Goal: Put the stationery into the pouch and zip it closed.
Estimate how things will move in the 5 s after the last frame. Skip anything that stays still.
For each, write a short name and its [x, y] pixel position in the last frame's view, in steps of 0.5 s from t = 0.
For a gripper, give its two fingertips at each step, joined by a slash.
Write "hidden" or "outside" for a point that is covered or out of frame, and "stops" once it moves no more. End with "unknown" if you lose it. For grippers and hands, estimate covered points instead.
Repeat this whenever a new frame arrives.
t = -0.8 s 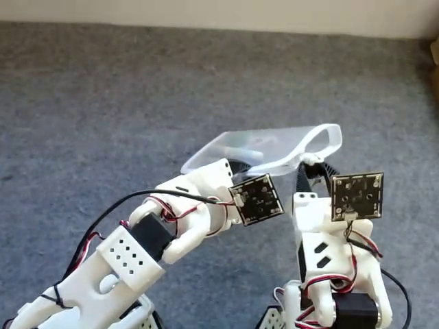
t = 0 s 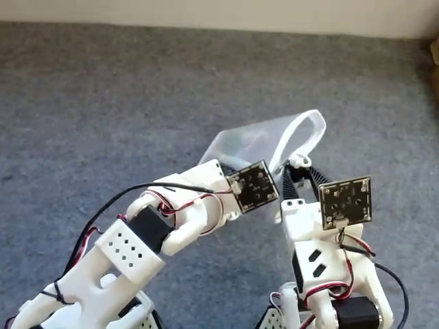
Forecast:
clear zipper pouch with stationery: [259, 151] [259, 152] [261, 152] [259, 155] [250, 165] [236, 177] [219, 191] [203, 192] [186, 186] [152, 134] [158, 125]
left gripper: [261, 171]/[263, 175] [266, 167]/[268, 171] [268, 164]/[271, 169] [265, 165]/[268, 169] [247, 174]/[251, 178] [222, 188]/[226, 194] [196, 202]/[202, 209] [177, 202]/[184, 210] [162, 194]/[171, 202] [134, 149]/[145, 155] [145, 134]/[154, 141]
right gripper: [287, 165]/[302, 164] [286, 167]/[301, 165] [285, 167]/[300, 165] [284, 168]/[299, 166] [285, 165]/[304, 163] [289, 163]/[309, 160] [289, 162]/[310, 158] [299, 164]/[327, 161] [314, 167]/[358, 166] [309, 168]/[355, 164] [309, 167]/[355, 166]

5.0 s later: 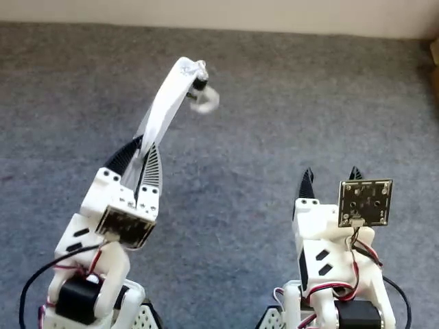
clear zipper pouch with stationery: [158, 125] [173, 141] [174, 182] [174, 215] stops
left gripper: [145, 134]/[154, 141] [182, 138]/[191, 143] [181, 142]/[209, 159] [170, 144]/[209, 168] [124, 143]/[134, 147] [106, 165]/[110, 167] [110, 199]/[114, 200] [115, 229]/[119, 230] stops
right gripper: [309, 167]/[355, 166] [309, 167]/[355, 166] [310, 168]/[355, 166] [309, 169]/[349, 167] [306, 172]/[317, 172] [302, 182]/[306, 182] [281, 214]/[285, 213] [278, 241]/[282, 241] stops

